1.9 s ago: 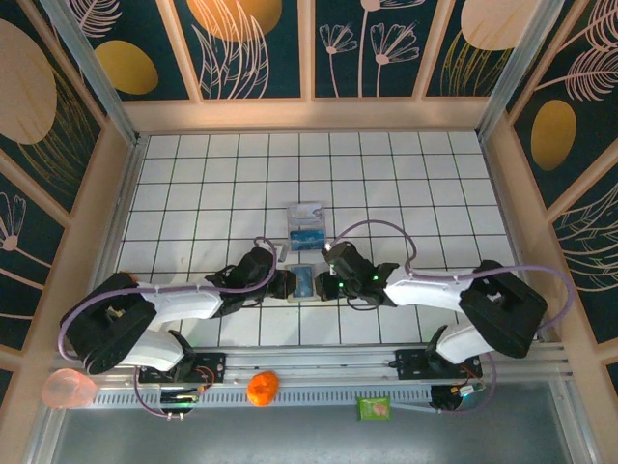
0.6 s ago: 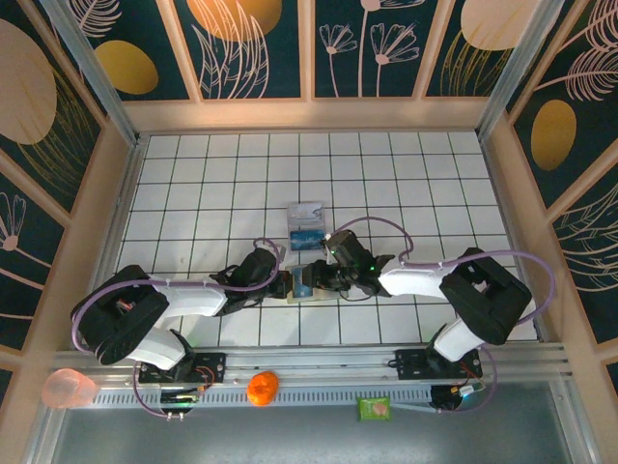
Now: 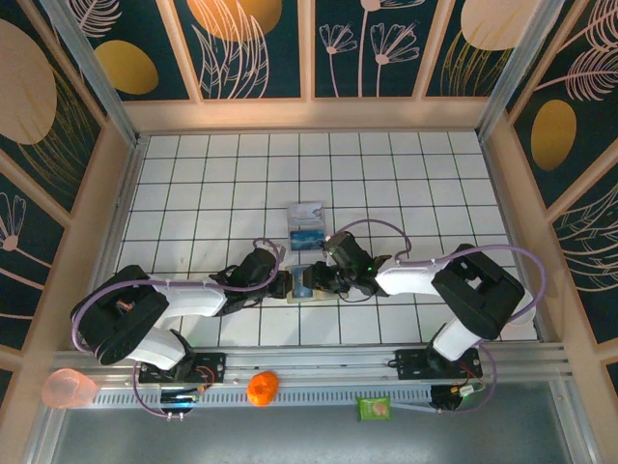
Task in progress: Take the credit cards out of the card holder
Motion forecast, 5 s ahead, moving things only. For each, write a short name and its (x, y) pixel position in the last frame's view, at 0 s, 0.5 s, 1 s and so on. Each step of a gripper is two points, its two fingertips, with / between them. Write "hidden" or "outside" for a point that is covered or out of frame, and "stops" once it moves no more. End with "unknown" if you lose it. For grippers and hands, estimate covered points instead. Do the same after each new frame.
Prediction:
blue credit card: (302, 281) (303, 281) (306, 281) (309, 280) (309, 281) (309, 281) (308, 281) (311, 279) (328, 266) (314, 252) (307, 252)
robot's left gripper: (290, 280)/(290, 280) (290, 280)/(290, 280) (290, 280)/(290, 280) (288, 277)/(289, 277) (297, 276)/(298, 276) (296, 279)/(296, 279) (296, 279)/(296, 279) (296, 279)/(296, 279) (287, 262)/(298, 263) (297, 260)/(304, 263) (302, 256)/(303, 257)
robot's right gripper: (304, 281)/(312, 283) (305, 281)/(313, 283) (307, 282)/(317, 283) (308, 272)/(317, 272) (314, 272)/(322, 272) (316, 276)/(323, 276) (314, 278)/(319, 278) (317, 278)/(318, 278) (335, 264)/(335, 264) (322, 249)/(322, 249) (317, 249)/(317, 249)

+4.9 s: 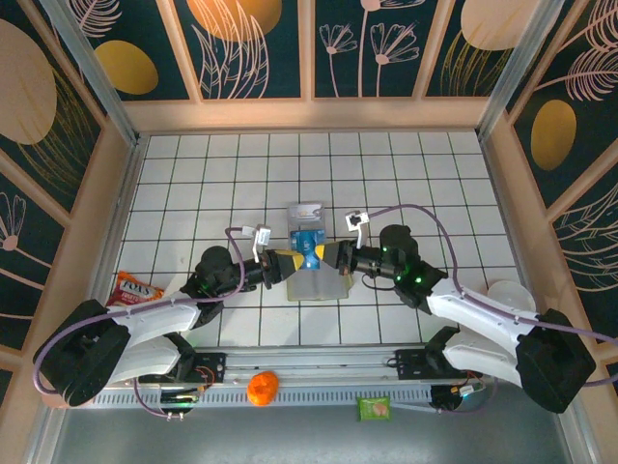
blue credit card: (307, 251) (306, 253) (304, 255) (303, 247) (301, 238) (303, 236) (307, 238) stops
robot's left gripper: (301, 256)/(303, 257) (295, 251)/(299, 255) (297, 253)/(298, 255) (304, 237)/(304, 237) (312, 215)/(312, 215) (305, 226)/(305, 226) (307, 231)/(307, 231) (306, 230)/(306, 230) (306, 228)/(307, 235) (296, 172)/(314, 197) (238, 230)/(271, 236)
robot's right gripper: (317, 249)/(318, 249) (320, 248)/(320, 248) (314, 252)/(314, 252) (338, 244)/(342, 244) (357, 252)/(361, 253) (359, 254)/(363, 254) (359, 255)/(363, 255) (359, 255)/(363, 256) (359, 255)/(363, 256) (348, 266)/(358, 268) (322, 274)/(334, 270)

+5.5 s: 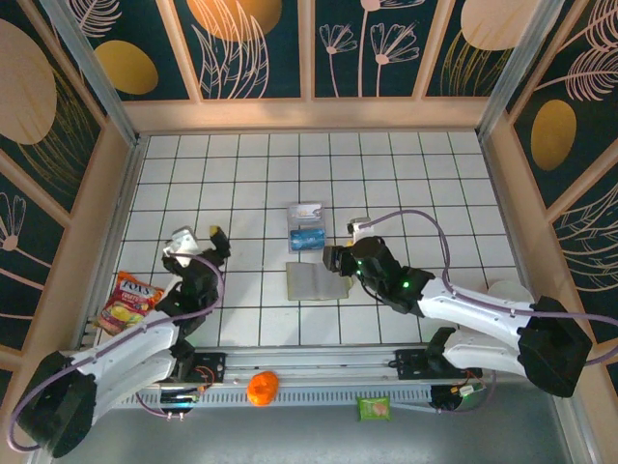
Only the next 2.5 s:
robot's left gripper: (176, 244)/(210, 229) (147, 222)/(180, 205) (155, 217)/(190, 207) stops
robot's right gripper: (328, 248)/(347, 245) (336, 236)/(369, 237) (374, 217)/(407, 222) (412, 200)/(447, 210) (427, 209)/(460, 219) (423, 206)/(455, 213)

